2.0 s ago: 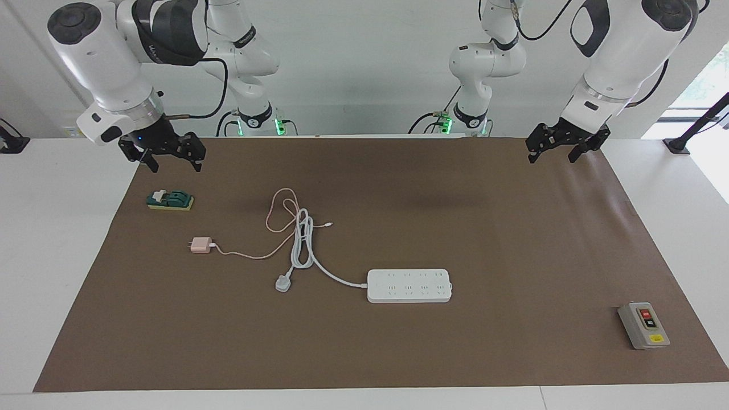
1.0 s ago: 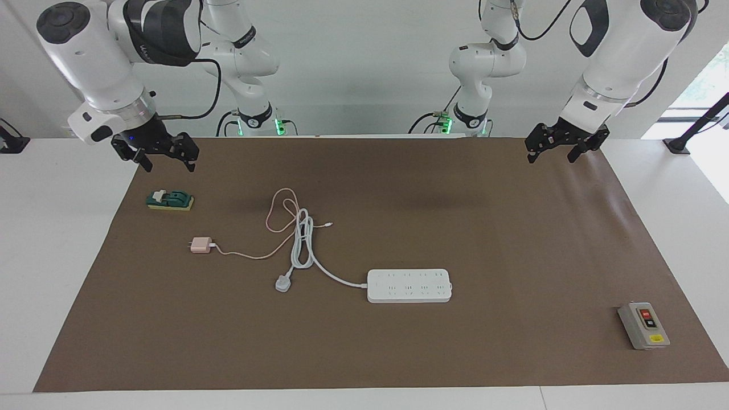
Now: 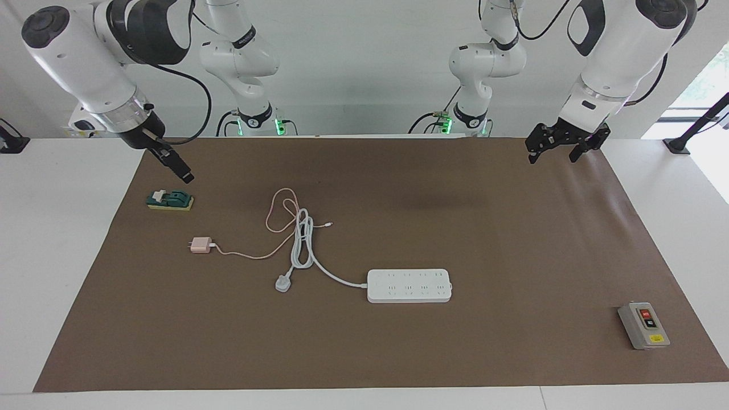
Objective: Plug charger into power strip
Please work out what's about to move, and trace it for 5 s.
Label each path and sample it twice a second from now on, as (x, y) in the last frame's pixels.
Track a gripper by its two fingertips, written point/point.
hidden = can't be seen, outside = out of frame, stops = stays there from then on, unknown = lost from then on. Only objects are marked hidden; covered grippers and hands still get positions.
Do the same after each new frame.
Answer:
pink charger with cable: (200, 245) (200, 245) (200, 245) (200, 245) (200, 245) (200, 245) (202, 243) (207, 244) (259, 229) (325, 227) (371, 215)
robot's left gripper: (535, 160)/(572, 158) (536, 158)/(573, 156) (528, 153)/(563, 155) (503, 155)/(537, 161) (469, 159)/(494, 171) (454, 159)/(463, 179) (441, 150)/(439, 168) (413, 158)/(409, 177) (411, 174)/(408, 192) stops
robot's right gripper: (173, 160)/(188, 183) (179, 189)/(179, 217) (193, 210)/(188, 238) (197, 227)/(192, 255) (198, 229)/(192, 257) (198, 227)/(192, 255) (200, 235)/(197, 250) (207, 238)/(204, 252) (256, 222)/(254, 238) (320, 222)/(318, 238) (371, 206)/(371, 221)

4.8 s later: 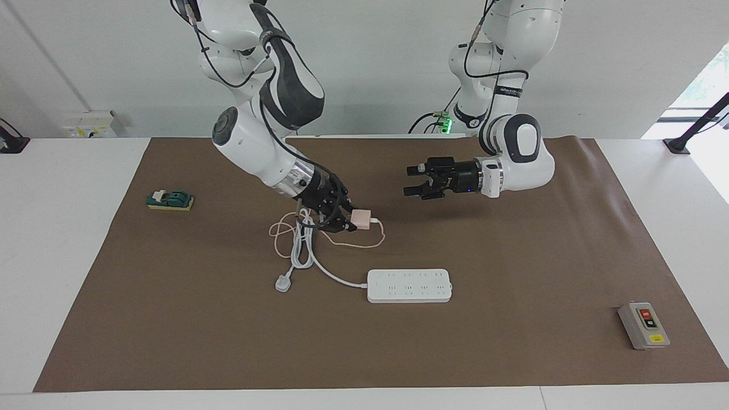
pink charger with cable: (360, 219) (396, 206) (404, 201) (408, 199) (409, 200) stops
robot's left gripper: (410, 173)/(407, 192) (411, 177)/(407, 195) (410, 178)/(407, 197) (414, 182)/(411, 202) (419, 188)/(416, 208) (416, 185)/(413, 206) (415, 186)/(412, 207) (415, 192)/(411, 213) (418, 193)/(414, 213) (412, 198)/(411, 208) (413, 200)/(412, 207)
robot's right gripper: (355, 213)/(354, 228) (391, 200)/(391, 214) (397, 196)/(397, 210) (401, 194)/(402, 208) stops

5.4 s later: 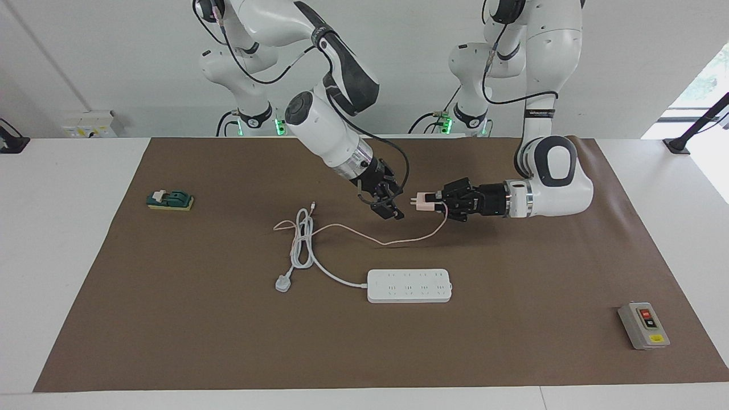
pink charger with cable: (425, 202) (455, 192) (484, 185) (513, 180) (535, 179) (547, 177) (546, 166) (534, 179) (501, 220) (471, 258) (457, 266)
robot's left gripper: (426, 199)/(426, 207) (458, 190)/(460, 197) (487, 183)/(493, 189) (512, 181)/(519, 185) (531, 179)/(539, 183) (546, 178)/(555, 179) (547, 166)/(557, 165) (536, 178)/(546, 174) (499, 227)/(503, 218) (474, 266)/(474, 255) (456, 273)/(455, 262)
robot's right gripper: (401, 195)/(402, 215) (370, 199)/(376, 226) (285, 203)/(300, 226) (231, 173)/(259, 189) (205, 157)/(239, 169) (189, 156)/(223, 168) (168, 152)/(206, 157) (136, 157)/(175, 159) (141, 157)/(180, 159) stops

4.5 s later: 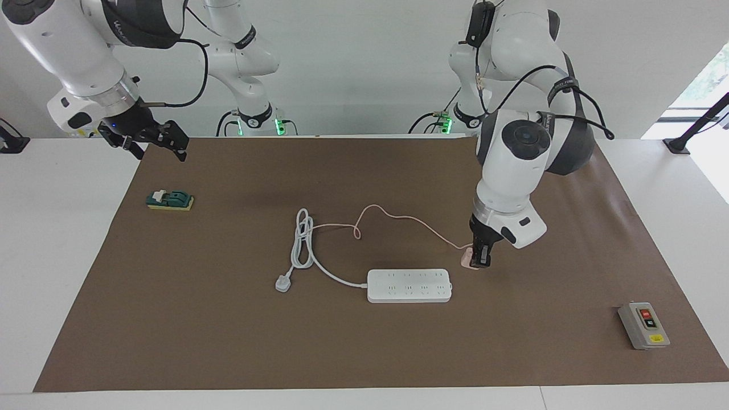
pink charger with cable: (470, 259) (455, 267) (446, 272) (443, 272) stops
robot's left gripper: (472, 268)/(472, 257) (455, 273)/(454, 262) (449, 278)/(449, 268) (448, 278)/(448, 268) (444, 277)/(444, 266) (445, 276)/(445, 266) (447, 277)/(446, 267) (449, 277)/(448, 267) (445, 276)/(444, 266) stops

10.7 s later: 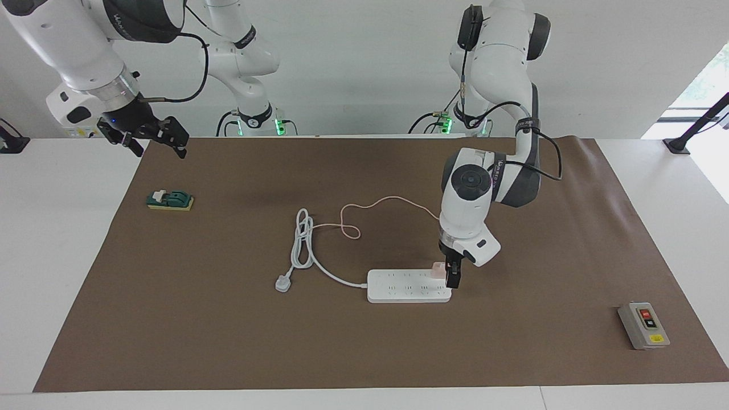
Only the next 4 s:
robot's left gripper: (451, 283)/(450, 253) (488, 259)/(498, 230) (474, 257)/(494, 234) (532, 240)/(560, 223) (574, 190)/(604, 175) (556, 194)/(591, 186) (539, 179)/(577, 176) (532, 166)/(569, 164) (528, 160)/(565, 158)

